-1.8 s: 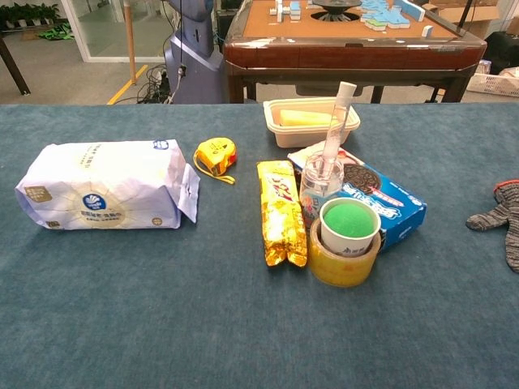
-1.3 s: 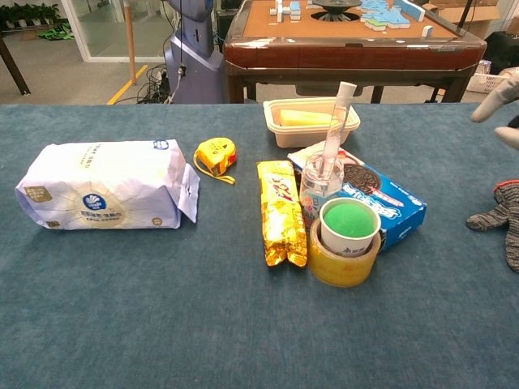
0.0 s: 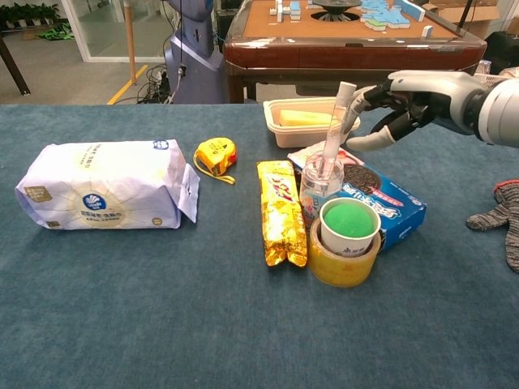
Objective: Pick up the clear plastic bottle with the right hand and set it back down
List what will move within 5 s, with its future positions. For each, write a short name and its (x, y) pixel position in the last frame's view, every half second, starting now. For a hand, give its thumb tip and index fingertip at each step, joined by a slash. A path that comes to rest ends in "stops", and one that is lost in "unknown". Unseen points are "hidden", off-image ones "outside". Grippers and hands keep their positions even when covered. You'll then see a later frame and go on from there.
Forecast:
clear test tube with white stopper: (332, 148) (332, 148) (332, 147) (330, 130) (343, 89) (391, 65) (422, 79) (416, 94) (420, 94) (416, 90) (416, 87)
five-fingered robot hand: (348, 143)/(345, 132) (337, 150)/(337, 138) (332, 150)/(335, 138) (330, 133)/(332, 122) (349, 83)/(351, 73) (401, 53)/(402, 43) (425, 77)/(427, 65) (418, 95)/(422, 80) (421, 97)/(425, 82) (419, 91)/(423, 77) (418, 89)/(422, 74)

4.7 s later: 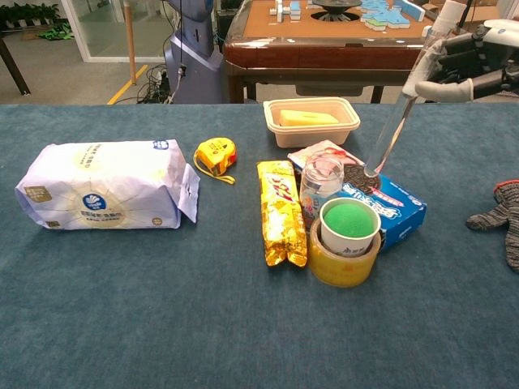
clear test tube with white stopper: (413, 88) (418, 87) (424, 86) (414, 83) (417, 83) (376, 74) (345, 81) (327, 105) (320, 142) (321, 158) (321, 161)
five-fingered robot hand: (416, 88)/(421, 74) (419, 89)/(423, 75) (425, 89)/(428, 75) (417, 83)/(422, 69) (420, 85)/(424, 70) (386, 63)/(389, 50) (351, 75)/(353, 63) (330, 106)/(333, 93) (321, 145)/(326, 128) (342, 152)/(340, 128) (365, 145)/(356, 115)

